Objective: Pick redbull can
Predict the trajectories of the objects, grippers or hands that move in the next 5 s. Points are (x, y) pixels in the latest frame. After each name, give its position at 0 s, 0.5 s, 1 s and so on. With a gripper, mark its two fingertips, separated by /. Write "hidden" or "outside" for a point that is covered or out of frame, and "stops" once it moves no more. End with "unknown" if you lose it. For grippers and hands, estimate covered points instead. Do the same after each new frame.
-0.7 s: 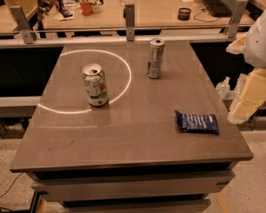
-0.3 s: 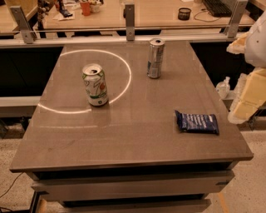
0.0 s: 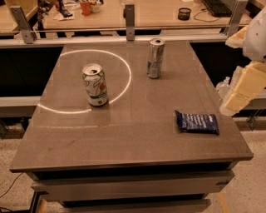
robot gripper: (225, 111)/(227, 43) (206, 97)/(223, 40) (192, 91)/(217, 42) (181, 87)/(209, 46) (175, 85)/(204, 49) (171, 84)/(200, 52) (168, 80)/(194, 55) (161, 73)/(187, 50) (155, 67)/(180, 45) (150, 63)/(174, 41) (145, 64)/(169, 42)

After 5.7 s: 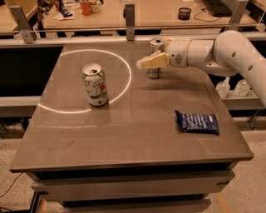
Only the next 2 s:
slim silver Red Bull can: (155, 59) (156, 58) (159, 57) (174, 47) (187, 33)
robot gripper: (139, 64)/(161, 42) (139, 62)/(154, 50) (142, 60)/(155, 52) (157, 49)/(166, 39) (169, 37)/(177, 26)

